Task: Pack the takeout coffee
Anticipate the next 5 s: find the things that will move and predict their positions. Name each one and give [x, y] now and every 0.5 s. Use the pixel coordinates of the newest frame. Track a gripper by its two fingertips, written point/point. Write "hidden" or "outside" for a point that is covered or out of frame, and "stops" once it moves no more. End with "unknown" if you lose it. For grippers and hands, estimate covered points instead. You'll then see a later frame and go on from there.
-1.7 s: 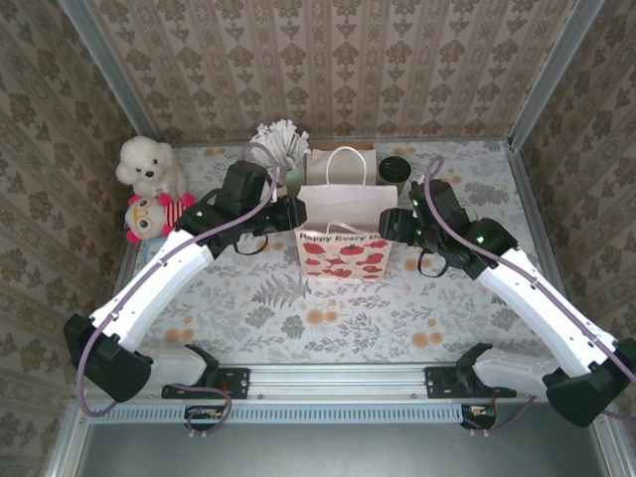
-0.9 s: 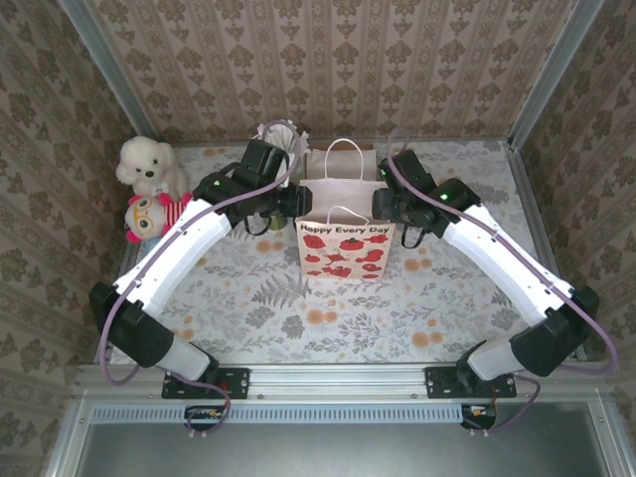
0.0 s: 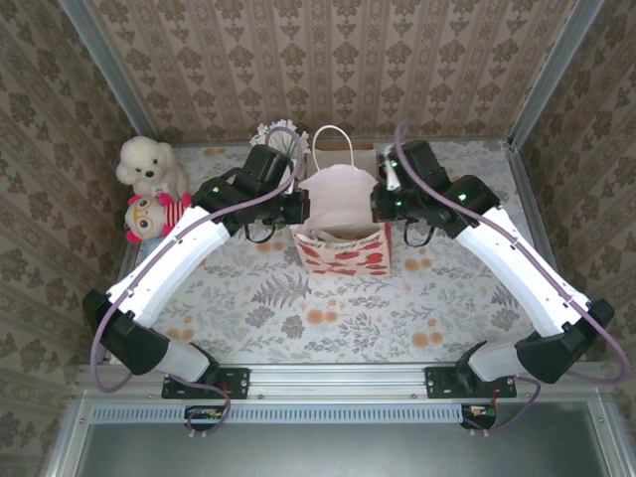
red and white paper bag: [342, 221] [340, 232] [338, 243] [334, 252] [327, 252] [320, 252] [321, 248] [322, 244] [324, 241] stops
brown cardboard cup carrier: [345, 241] hidden hidden hidden hidden [319, 260] [321, 257] [324, 254] stops
robot's left gripper: [306, 210]/[307, 210] [308, 209]/[308, 209] [300, 216]/[300, 216] [297, 216]/[300, 216] [265, 201]/[289, 200] [203, 212]/[238, 197] [191, 228]/[223, 207] [205, 228]/[236, 207] [206, 228]/[237, 208] [232, 216]/[265, 201] [269, 208]/[294, 200]
robot's right gripper: [375, 202]/[376, 202] [386, 204]/[386, 204] [371, 210]/[397, 197] [364, 223]/[372, 216] [370, 224]/[371, 224] [349, 233]/[349, 233] [340, 224]/[341, 224] [337, 217]/[340, 217] [335, 224]/[351, 219] [380, 182]/[417, 177] [405, 158]/[439, 167]

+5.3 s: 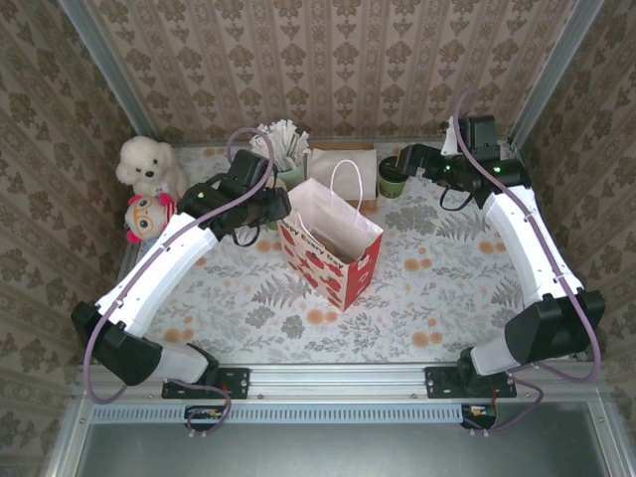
red and white paper bag: [329, 241] [319, 239] [312, 238] stops
green coffee cup with black lid: [393, 177] [393, 177] [393, 177] [393, 177] [393, 177] [393, 177] [394, 182] [400, 212] [403, 241] [403, 247] [403, 247]
brown cardboard cup carrier: [329, 253] [318, 251] [313, 250] stops
robot's left gripper: [266, 209]/[282, 204] [268, 202]/[271, 201] [262, 201]/[265, 201] [256, 194]/[279, 197] [216, 191]/[252, 190] [214, 193]/[251, 191] [215, 192]/[251, 189] [211, 189]/[248, 185] [212, 192]/[247, 186] [210, 194]/[245, 188] [210, 198]/[245, 192]
robot's right gripper: [404, 161]/[437, 171] [380, 176]/[412, 182] [380, 179]/[413, 183] [387, 165]/[419, 170] [383, 165]/[414, 170] [383, 170]/[410, 175] [384, 172]/[407, 175] [391, 205]/[414, 208] [394, 233]/[418, 235] [392, 237]/[426, 238] [390, 231]/[426, 233]

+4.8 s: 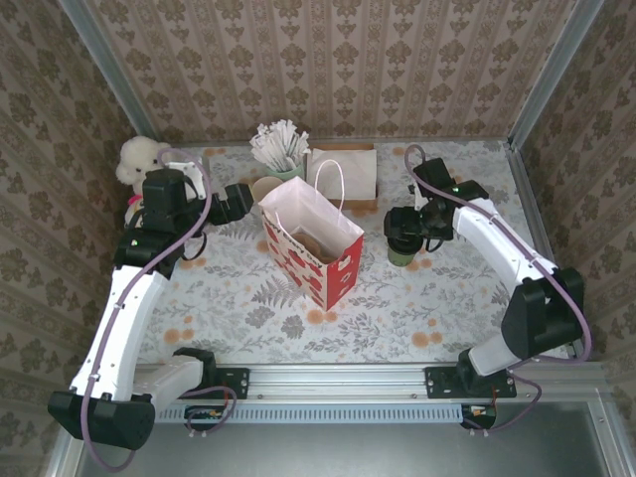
green coffee cup with black lid: [403, 247] [403, 247] [403, 247] [403, 247] [403, 247] [403, 247] [403, 247] [404, 247] [404, 247] [387, 223] [365, 195]
robot's left gripper: [211, 197]/[246, 191] [209, 199]/[244, 192] [209, 200]/[244, 193] [209, 200]/[244, 193] [209, 201]/[244, 194] [208, 203]/[244, 196] [209, 203]/[244, 196] [209, 203]/[244, 196] [209, 203]/[244, 196] [210, 203]/[245, 195] [248, 208]/[284, 205]
robot's right gripper: [392, 231]/[427, 234] [387, 235]/[424, 235] [390, 239]/[426, 238] [389, 240]/[425, 239] [387, 240]/[424, 239] [387, 241]/[423, 240] [386, 244]/[422, 242] [388, 245]/[423, 243] [390, 244]/[420, 242] [398, 228]/[430, 224] [403, 180]/[440, 172]

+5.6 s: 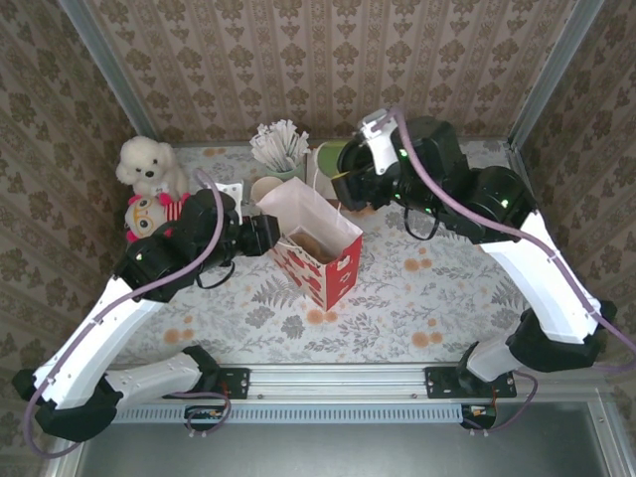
red and white paper bag: [311, 241] [308, 243] [305, 244] [305, 244] [306, 246] [315, 249] [325, 253] [324, 253] [325, 254] [329, 253] [337, 250]
brown cardboard cup carrier: [313, 251] [310, 252] [306, 253] [306, 253] [308, 255] [315, 257] [323, 259] [324, 260] [326, 261] [329, 260] [335, 257]
robot's left gripper: [257, 226]/[276, 224] [265, 233]/[265, 233] [260, 237]/[261, 237] [257, 243]/[257, 243] [256, 244]/[256, 244] [271, 239]/[272, 239] [289, 233]/[292, 233] [225, 214]/[259, 213] [268, 204]/[290, 211] [293, 201]/[298, 203] [316, 190]/[316, 190]
robot's right gripper: [340, 178]/[375, 157] [290, 209]/[321, 188] [300, 221]/[330, 202] [294, 236]/[323, 218] [299, 237]/[328, 221] [297, 246]/[326, 231] [322, 248]/[349, 230] [310, 258]/[337, 240] [312, 260]/[339, 242] [313, 261]/[341, 244] [328, 254]/[357, 240]

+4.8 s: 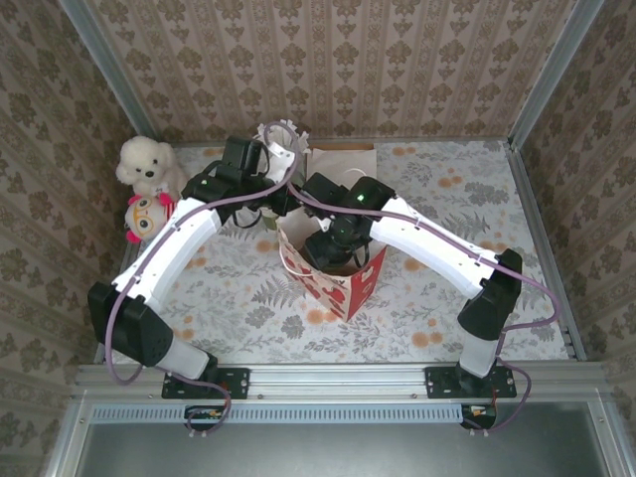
red and white paper bag: [332, 251] [345, 248] [344, 248] [344, 247] stops
brown cardboard cup carrier: [331, 258] [341, 255] [340, 254] [340, 253] [340, 252] [338, 252] stops
robot's left gripper: [304, 196]/[304, 197] [311, 185]/[323, 193] [308, 200]/[313, 204] [309, 200]/[309, 200] [307, 199]/[308, 199] [307, 197]/[307, 197] stops
robot's right gripper: [320, 258]/[348, 242] [330, 251]/[360, 238] [334, 255]/[363, 242] [340, 261]/[370, 250] [341, 262]/[371, 251] [340, 264]/[369, 252] [340, 263]/[369, 251] [341, 263]/[370, 251] stops

